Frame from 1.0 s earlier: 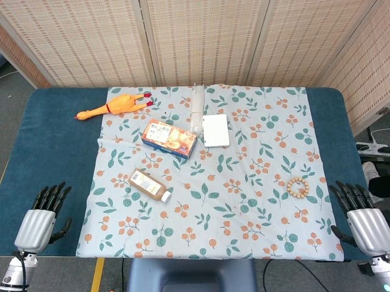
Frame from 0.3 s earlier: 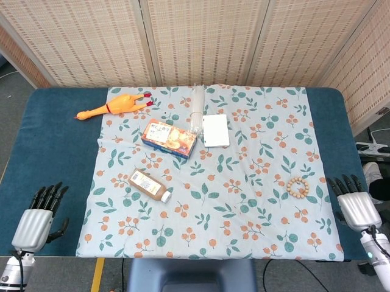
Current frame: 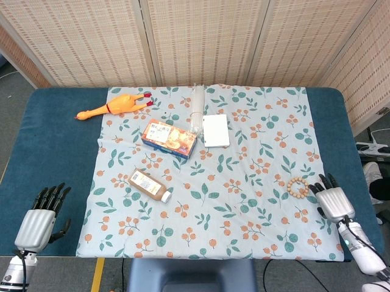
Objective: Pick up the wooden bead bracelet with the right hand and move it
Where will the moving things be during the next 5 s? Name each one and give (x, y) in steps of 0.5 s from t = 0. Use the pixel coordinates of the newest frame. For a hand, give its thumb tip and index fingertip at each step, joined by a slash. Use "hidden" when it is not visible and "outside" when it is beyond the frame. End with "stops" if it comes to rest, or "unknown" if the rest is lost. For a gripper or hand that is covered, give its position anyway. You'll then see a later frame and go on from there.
wooden bead bracelet: (298, 187) (298, 188) (299, 192) (292, 194) (273, 180) (240, 200) (234, 207) (241, 204) (239, 200) (237, 201) (232, 205)
right robot hand: (318, 209)/(309, 186) (308, 208)/(300, 191) (302, 204)/(297, 191) (293, 199)/(292, 191) (281, 176)/(276, 180) (256, 189)/(243, 194) (249, 195)/(236, 201) (247, 197)/(236, 203) (243, 196)/(232, 203) (241, 199)/(232, 205) (239, 204)/(231, 209)

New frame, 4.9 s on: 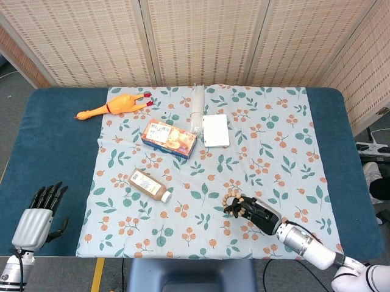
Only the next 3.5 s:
wooden bead bracelet: (233, 204) (228, 211) (225, 215) (225, 213) (232, 205) (247, 196) (266, 189) (268, 189)
right robot hand: (239, 203)/(232, 207) (235, 209)/(229, 216) (232, 212)/(226, 220) (232, 212)/(227, 219) (237, 210)/(231, 216) (248, 206)/(243, 204) (269, 199)/(259, 188) (285, 207)/(269, 179)

